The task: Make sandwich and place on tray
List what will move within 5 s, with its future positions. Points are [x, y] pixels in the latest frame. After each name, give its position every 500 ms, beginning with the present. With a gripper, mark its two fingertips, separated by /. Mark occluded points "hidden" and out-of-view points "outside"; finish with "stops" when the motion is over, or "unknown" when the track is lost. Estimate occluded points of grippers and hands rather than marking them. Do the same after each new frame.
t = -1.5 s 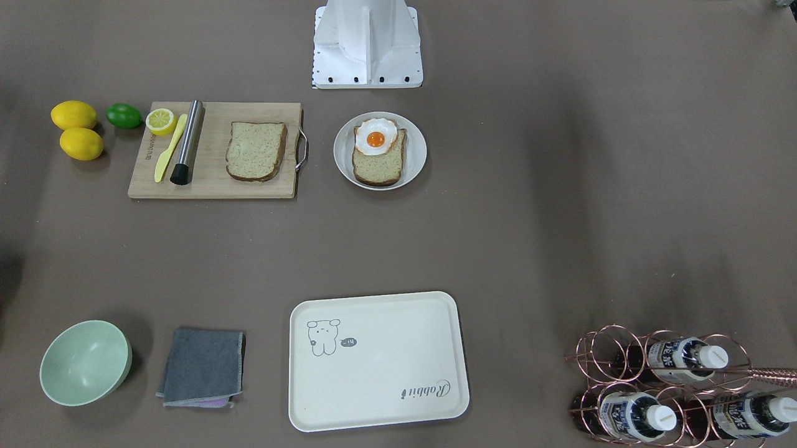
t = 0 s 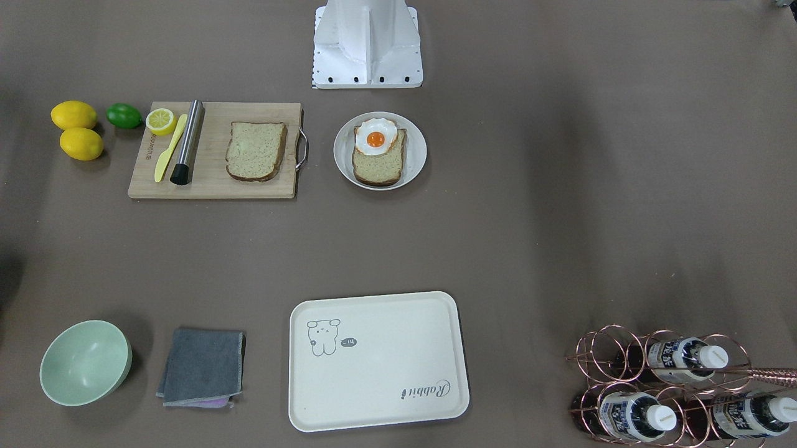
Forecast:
robot's left gripper: outside outside outside outside outside outside outside outside/[780, 152] [773, 171]/[722, 154] [718, 173]/[672, 156] [709, 173]/[664, 156]
robot's right gripper: outside outside outside outside outside outside outside outside [81, 184]/[30, 190] [196, 157]/[154, 162] [240, 152]/[204, 157]

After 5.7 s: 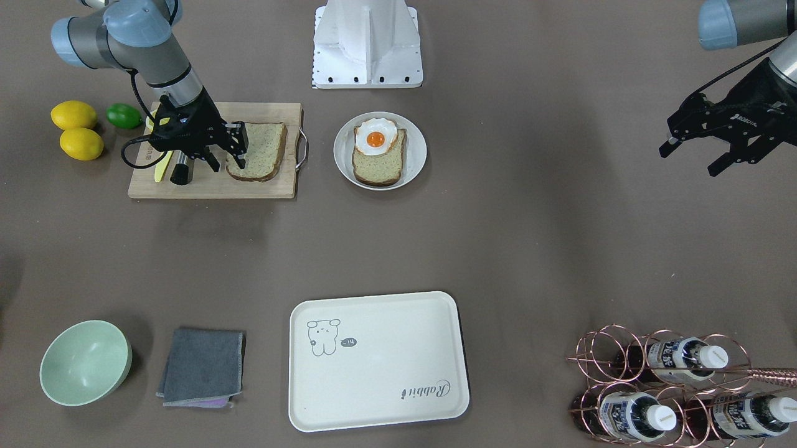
plain bread slice: [255, 151] [255, 151] [256, 150] [258, 150] [259, 149] [274, 143] [319, 134] [363, 125] [377, 132] [379, 143] [382, 148]
robot's right gripper: [243, 166]/[219, 169] [240, 166]/[218, 169] [241, 166]/[221, 168] [237, 168]/[230, 169] [238, 164]/[233, 165] [256, 153]/[251, 154] [300, 142]/[298, 143] [350, 128]/[347, 129] [360, 138]/[358, 138] [361, 152]/[358, 152] [363, 157]/[360, 157]

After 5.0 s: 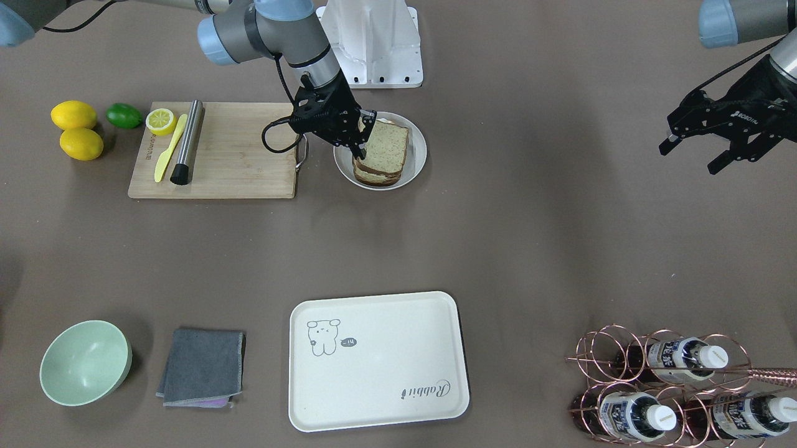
robot's left gripper: [709, 170]/[663, 152] [709, 170]/[663, 153] [708, 170]/[662, 153] [692, 170]/[647, 153] [609, 174]/[566, 157] [520, 171]/[477, 157] [486, 168]/[444, 156] [460, 157]/[421, 145] [443, 153]/[420, 146] [436, 156]/[417, 150] [435, 158]/[418, 152]
robot's right gripper: [363, 157]/[360, 157] [363, 155]/[360, 155] [369, 153]/[345, 158] [331, 168]/[289, 175] [228, 212]/[178, 215] [77, 220]/[17, 228] outside outside outside stops

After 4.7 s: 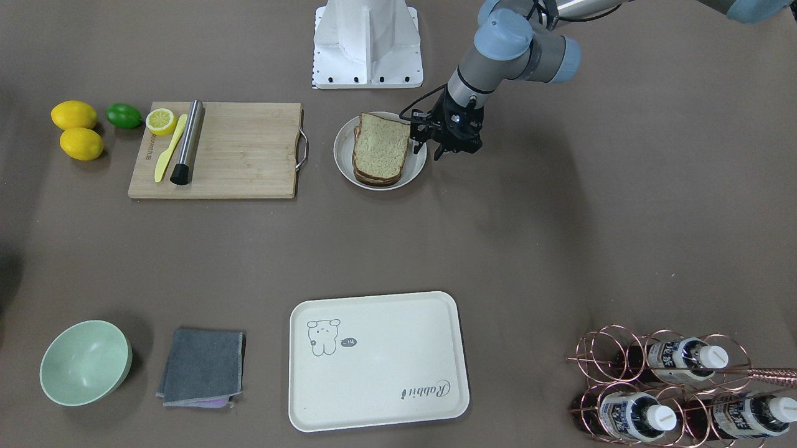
plain bread slice: [382, 147] [382, 147] [382, 147] [382, 148] [386, 164] [396, 195] [398, 246] [392, 322] [385, 349] [377, 354] [375, 356]
round white plate: [380, 151] [380, 151] [380, 151] [379, 151] [384, 167] [394, 199] [397, 250] [391, 323] [384, 348] [376, 352] [374, 353]
bread slice with egg topping: [379, 156] [379, 156] [379, 156] [378, 156] [382, 172] [392, 204] [395, 255] [389, 328] [382, 352] [375, 356] [372, 357]
fried egg: hidden hidden hidden hidden hidden hidden hidden [386, 324] [380, 326] [373, 329] [370, 330]
robot's left gripper: [436, 157]/[417, 151] [434, 158]/[419, 153] [433, 159]/[418, 154] [426, 158]/[426, 158] [425, 159]/[424, 159] [443, 185]/[442, 185] [461, 260]/[460, 260] [453, 333]/[452, 332] [436, 352]/[436, 352] [447, 359]/[421, 354] [492, 313]/[444, 303]

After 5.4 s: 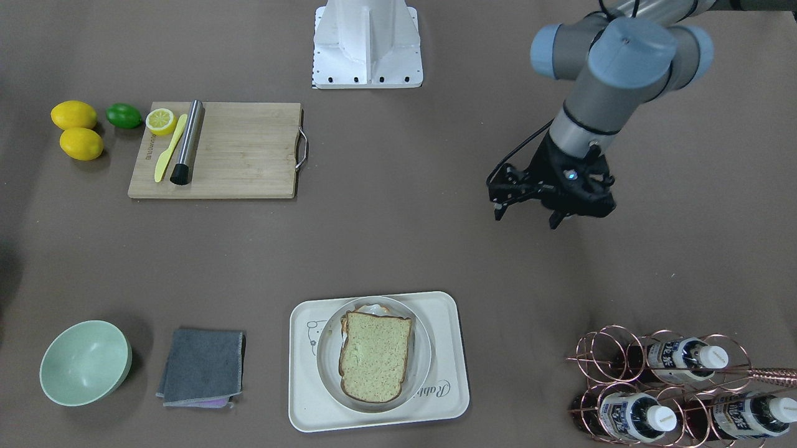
robot's left gripper: [550, 227]/[500, 218] [685, 177]/[630, 169] outside/[790, 151] outside outside outside stops

